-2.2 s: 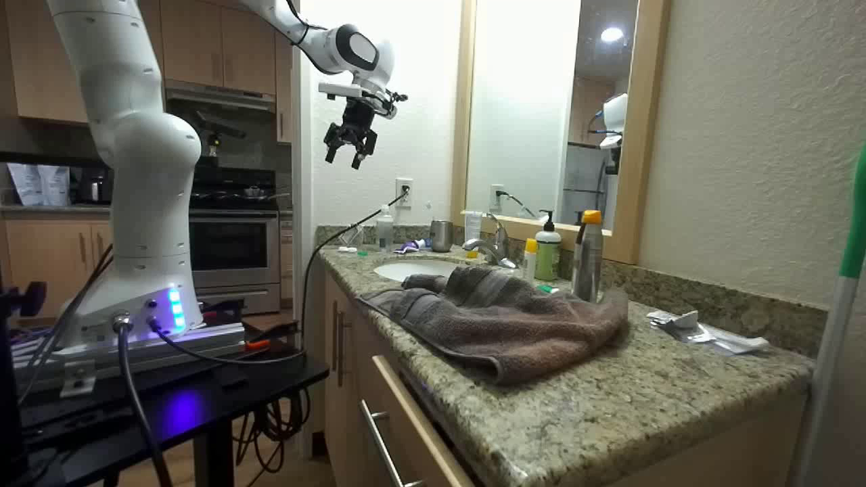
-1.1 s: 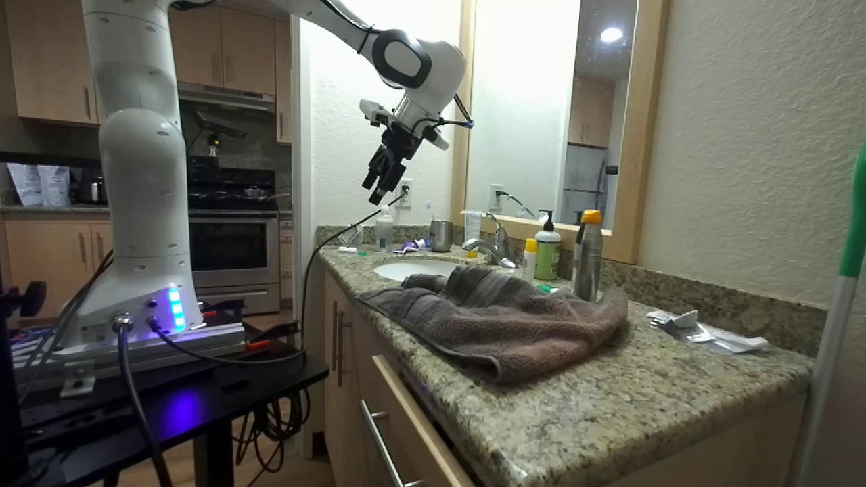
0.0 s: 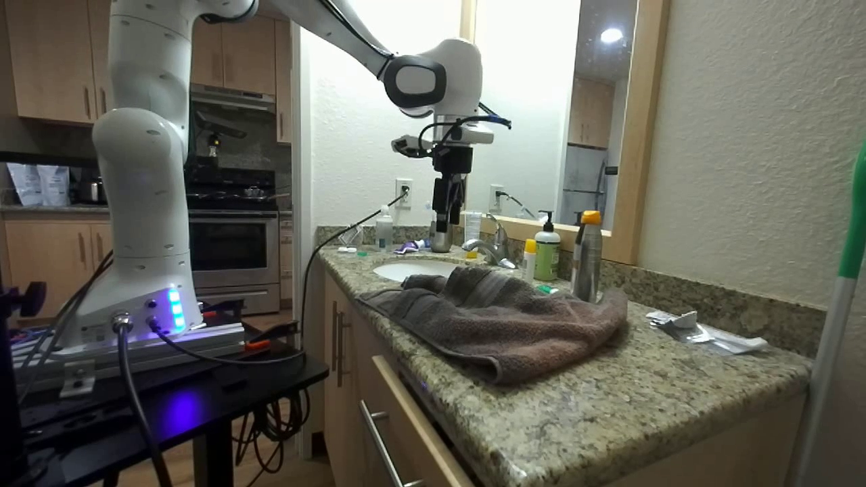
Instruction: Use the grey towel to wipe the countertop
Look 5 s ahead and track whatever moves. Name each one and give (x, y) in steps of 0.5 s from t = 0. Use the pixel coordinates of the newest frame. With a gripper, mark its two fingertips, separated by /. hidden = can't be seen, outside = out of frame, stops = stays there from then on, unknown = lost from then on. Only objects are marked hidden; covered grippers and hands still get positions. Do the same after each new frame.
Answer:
grey towel: (498, 321) (498, 321) (498, 321) (498, 321) (498, 321) (498, 321) (488, 317) (474, 313) (459, 310) (445, 307) (445, 307)
gripper: (444, 232)/(454, 225) (453, 234)/(468, 228) (456, 265)/(479, 260) (454, 276)/(480, 273) (453, 278)/(480, 276) (458, 282)/(475, 280) (456, 285)/(458, 284) (416, 274)/(417, 274) (411, 270)/(412, 270) (455, 278)/(456, 278) (460, 291)/(462, 290)

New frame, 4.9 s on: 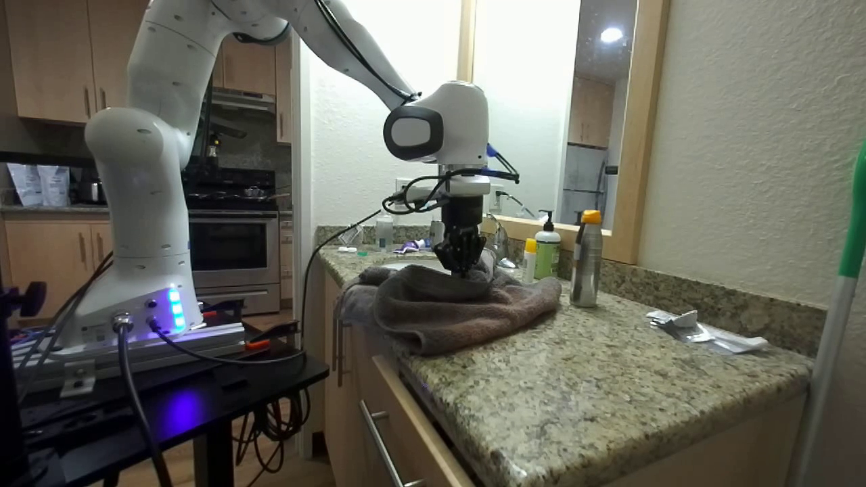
grey towel: (445, 307) (444, 306) (443, 303) (441, 302) (441, 302) (441, 302) (441, 303) (440, 302) (440, 304) (443, 313) (450, 329)
gripper: (460, 290)/(462, 290) (439, 283)/(441, 283) (427, 272)/(428, 272) (422, 261)/(426, 257) (437, 268)/(450, 260) (435, 272)/(450, 264) (442, 287)/(449, 283) (445, 288)/(447, 287) (433, 282)/(434, 281) (426, 282)/(428, 281) (443, 305)/(446, 304)

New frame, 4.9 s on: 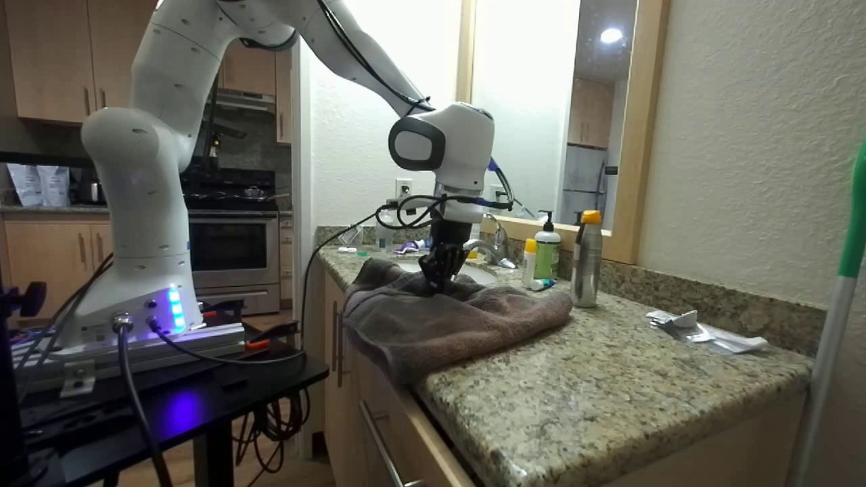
grey towel: (445, 319) (462, 348) (448, 289) (413, 278) (424, 294) (462, 332) (507, 359) (484, 334) (435, 294) (420, 281) (439, 295)
gripper: (436, 298)/(439, 297) (466, 314)/(470, 312) (453, 264)/(455, 262) (409, 245)/(411, 243) (419, 270)/(421, 268) (458, 301)/(460, 300) (520, 298)/(524, 296) (480, 298)/(482, 296) (432, 264)/(434, 263) (417, 249)/(419, 248) (439, 286)/(441, 284)

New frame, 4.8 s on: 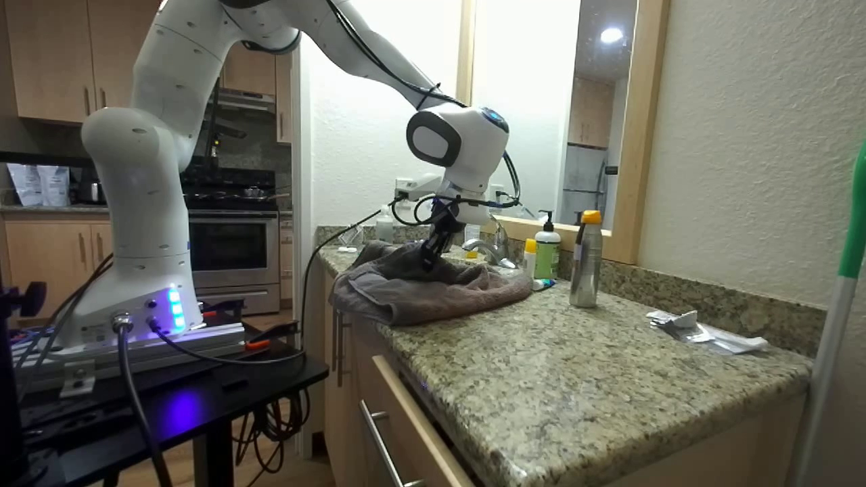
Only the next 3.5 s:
grey towel: (424, 287) (462, 308) (501, 329) (538, 350) (553, 360) (567, 370) (574, 373) (579, 376)
gripper: (426, 271)/(428, 269) (463, 298)/(466, 296) (498, 313)/(501, 311) (520, 331)/(524, 329) (536, 346)/(540, 344) (540, 349)/(545, 348) (547, 352)/(553, 351) (535, 345)/(559, 339)

